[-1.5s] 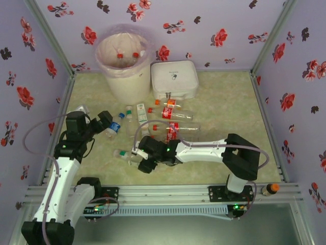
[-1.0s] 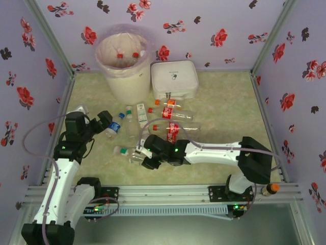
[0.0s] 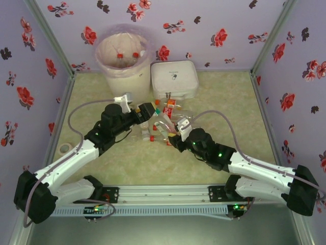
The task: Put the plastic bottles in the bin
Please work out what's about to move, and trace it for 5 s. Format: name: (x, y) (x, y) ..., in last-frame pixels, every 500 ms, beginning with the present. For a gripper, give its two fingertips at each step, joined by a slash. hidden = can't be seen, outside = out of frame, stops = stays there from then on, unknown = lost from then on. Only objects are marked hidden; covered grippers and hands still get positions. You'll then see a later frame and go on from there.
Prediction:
clear bottle with green neck band: (165, 124) (162, 120) (160, 117) (152, 105) (137, 80) (121, 56) hidden hidden hidden (117, 61) (117, 61)
robot's left gripper: (145, 110)/(155, 105) (153, 109)/(158, 107) (151, 108)/(155, 106) (123, 66)/(129, 66) (99, 27)/(107, 26) (112, 31)/(119, 31) (116, 56)/(123, 56) (117, 60)/(123, 61) (110, 53)/(128, 54) (85, 37)/(110, 41) (93, 117)/(113, 116)
robot's right gripper: (170, 133)/(176, 129) (167, 131)/(173, 127) (163, 137)/(178, 125) (178, 136)/(195, 126) (181, 137)/(198, 127) (190, 138)/(208, 129) (188, 139)/(206, 130) (188, 139)/(206, 130) (186, 140)/(204, 131) (187, 137)/(205, 128) (198, 125)/(218, 120)

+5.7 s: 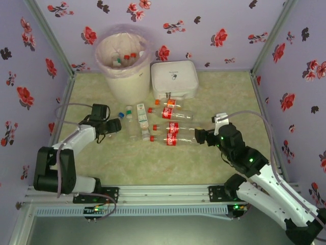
blue-capped water bottle: (115, 126) (112, 124) (98, 97) (90, 50) (102, 37) hidden hidden hidden hidden (117, 67) (117, 67)
robot's left gripper: (104, 128)/(117, 125) (107, 127)/(116, 125) (92, 104)/(101, 101) (83, 54)/(92, 52) (103, 42)/(111, 41) (116, 65)/(122, 65) (115, 65)/(126, 65) (112, 58)/(130, 59) (93, 46)/(117, 48) (103, 112)/(122, 109) (113, 130)/(125, 122)
robot's right gripper: (199, 128)/(218, 124) (198, 129)/(217, 125) (197, 130)/(215, 126) (199, 129)/(216, 126) (201, 132)/(218, 131) (201, 134)/(217, 133) (201, 135)/(218, 133) (200, 136)/(218, 133) (196, 139)/(214, 133) (191, 140)/(203, 125) (191, 150)/(194, 132)

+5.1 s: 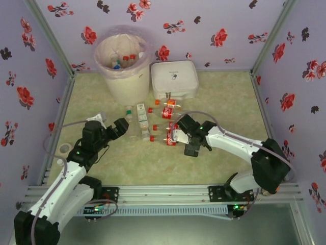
red-label cola bottle: (174, 139) (174, 140) (176, 132) (180, 120) (172, 121) (170, 121) (152, 95) (134, 68) (117, 42) (117, 49) (117, 56)
robot's left gripper: (114, 129)/(126, 121) (113, 128)/(125, 121) (113, 127)/(125, 120) (133, 117)/(143, 112) (156, 108)/(168, 106) (160, 107)/(167, 105) (163, 105)/(167, 105) (154, 84)/(158, 83) (99, 25)/(106, 24) (91, 16)/(98, 16) (105, 35)/(111, 35)
robot's right gripper: (190, 150)/(193, 132) (186, 147)/(189, 132) (187, 142)/(191, 133) (185, 135)/(192, 130) (174, 136)/(180, 132) (171, 137)/(177, 132) (170, 137)/(178, 131) (180, 135)/(195, 124) (189, 136)/(205, 127) (191, 140)/(207, 131) (192, 142)/(207, 132)

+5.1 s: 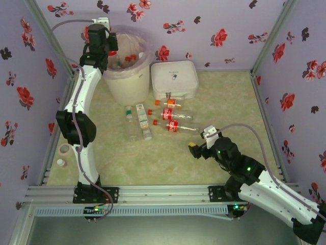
clear bottle with green neck band: (117, 63) (118, 65) (118, 67) (117, 71) (122, 77) stops
red-label cola bottle: (117, 57) (112, 63) (108, 68) (106, 72) (109, 76) stops
red-label cola bottle: (176, 126) (176, 126) (176, 126) (176, 126) (176, 126) (176, 126) (176, 126) (176, 126) (177, 124) (178, 116) (175, 113)
white bin with plastic liner: (124, 66) (123, 66) (121, 68) (118, 73) (119, 80) stops
clear bottle with green neck band: (131, 124) (131, 124) (131, 124) (132, 127) (134, 136) stops
square bottle with white label: (144, 122) (144, 122) (144, 122) (144, 123) (146, 129) stops
robot's left gripper: (105, 36)/(111, 36) (105, 42)/(110, 42) (97, 58)/(103, 58) (101, 63)/(106, 63) (100, 70)/(113, 71) (86, 55)/(104, 56) (78, 86)/(94, 81) (96, 103)/(106, 97) (100, 108)/(108, 102) (102, 105)/(109, 98) (124, 95)/(133, 95)
robot's right gripper: (192, 142)/(207, 132) (191, 142)/(207, 132) (189, 143)/(205, 133) (189, 143)/(205, 132) (189, 141)/(204, 128) (191, 137)/(205, 123) (190, 135)/(196, 118) (188, 136)/(192, 121) (188, 135)/(191, 125) (192, 126)/(197, 119) (176, 131)/(181, 125)

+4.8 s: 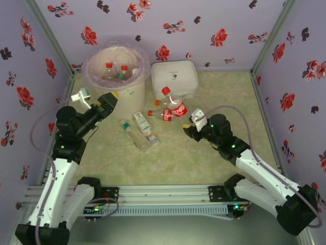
red-label cola bottle: (179, 110) (168, 117) (163, 119) (153, 101) (118, 56) (106, 57) (111, 65) (120, 76) (120, 76) (119, 75) (117, 73)
robot's left gripper: (111, 100)/(117, 93) (150, 100)/(162, 103) (154, 98)/(159, 99) (147, 83)/(152, 84) (95, 33)/(101, 31) (86, 37)/(92, 35) (99, 42)/(105, 41) (118, 62)/(124, 63) (116, 62)/(126, 63) (88, 47)/(110, 48) (71, 90)/(78, 83)
robot's right gripper: (184, 125)/(190, 119) (171, 133)/(176, 127) (168, 135)/(173, 129) (175, 133)/(189, 120) (186, 135)/(200, 124) (190, 138)/(204, 127) (188, 138)/(203, 128) (186, 139)/(201, 129) (186, 139)/(201, 129) (185, 139)/(199, 129) (184, 138)/(198, 128)

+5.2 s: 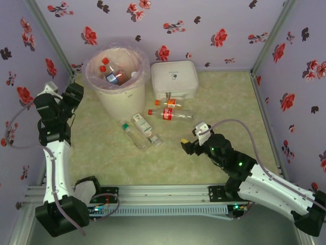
red-label cola bottle: (171, 114) (171, 114) (171, 114) (171, 114) (171, 114) (171, 114) (173, 111) (178, 108) (182, 108) (180, 110) (176, 113)
robot's left gripper: (76, 92)/(80, 84) (82, 87)/(83, 82) (87, 86)/(88, 83) (88, 85)/(88, 85) (91, 93)/(91, 93) (81, 96)/(89, 86) (80, 103)/(90, 94) (88, 98)/(96, 90) (136, 95)/(147, 93) (160, 93)/(172, 94) (167, 92)/(173, 92)
robot's right gripper: (183, 138)/(198, 128) (184, 138)/(198, 128) (181, 139)/(195, 128) (181, 133)/(194, 122) (186, 125)/(194, 112) (185, 124)/(188, 110) (184, 124)/(185, 115) (194, 122)/(198, 115) (193, 125)/(200, 120) (181, 135)/(187, 129) (178, 135)/(184, 129)

